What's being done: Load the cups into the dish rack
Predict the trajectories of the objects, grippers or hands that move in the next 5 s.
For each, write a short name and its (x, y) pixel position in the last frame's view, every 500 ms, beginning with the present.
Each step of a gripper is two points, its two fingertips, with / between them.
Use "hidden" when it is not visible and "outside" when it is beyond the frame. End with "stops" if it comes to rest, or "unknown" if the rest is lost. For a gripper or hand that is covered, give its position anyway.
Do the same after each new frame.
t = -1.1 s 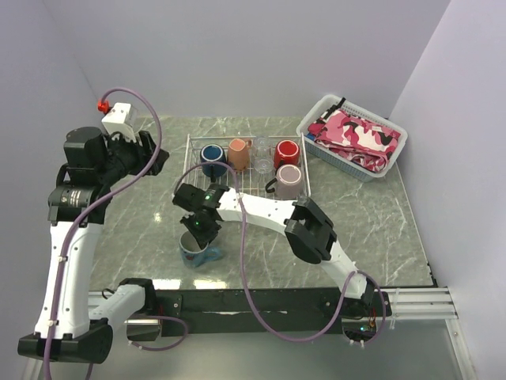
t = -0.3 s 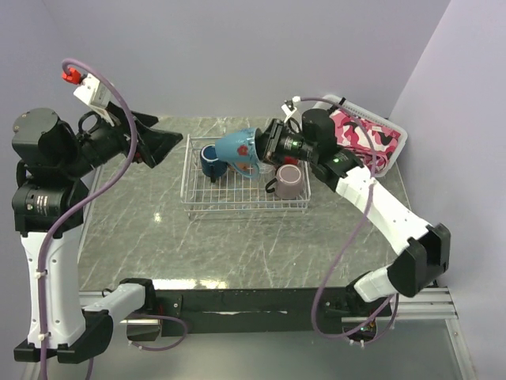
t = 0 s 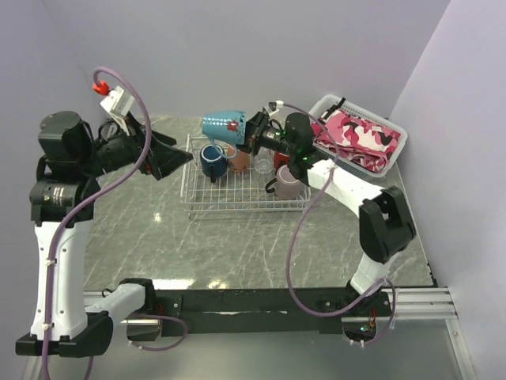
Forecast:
light blue mug with red flower: (225, 130) (205, 124) (207, 124) (203, 123) (201, 121) (203, 124) (208, 130) (187, 112) (214, 148) (231, 165) (236, 173)
robot's left gripper: (175, 140)/(191, 153) (188, 160)/(201, 164) (201, 148)/(209, 151) (210, 147)/(217, 146) (215, 153)/(221, 151) (212, 153)/(214, 152) (212, 161)/(214, 161) (194, 142)/(196, 142) (208, 174)/(211, 175) (222, 189)/(224, 191) (223, 190)/(226, 192)
robot's right gripper: (221, 134)/(221, 137) (197, 128)/(196, 131) (197, 129)/(196, 132) (195, 133)/(194, 136) (188, 130)/(187, 132) (189, 131)/(188, 134) (197, 138)/(196, 141) (212, 151)/(210, 162) (240, 153)/(239, 165) (284, 176)/(284, 178) (289, 175)/(291, 182)

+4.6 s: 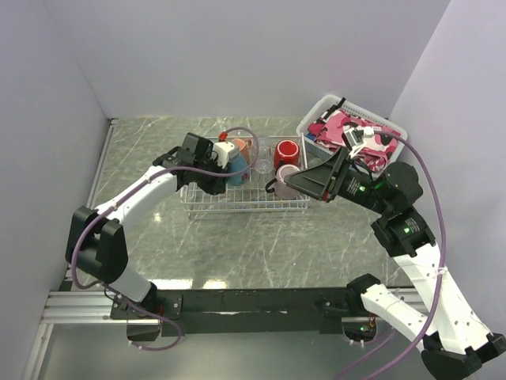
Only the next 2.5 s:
robot's left gripper: (222, 188)/(224, 190) (222, 192)/(225, 194) (223, 196)/(226, 198) (225, 195)/(227, 198) (218, 188)/(229, 197) (207, 157)/(230, 175)
robot's right gripper: (286, 175)/(287, 180) (289, 174)/(292, 181) (292, 173)/(296, 182) (293, 172)/(297, 181) (293, 173)/(297, 181) (293, 172)/(311, 184)

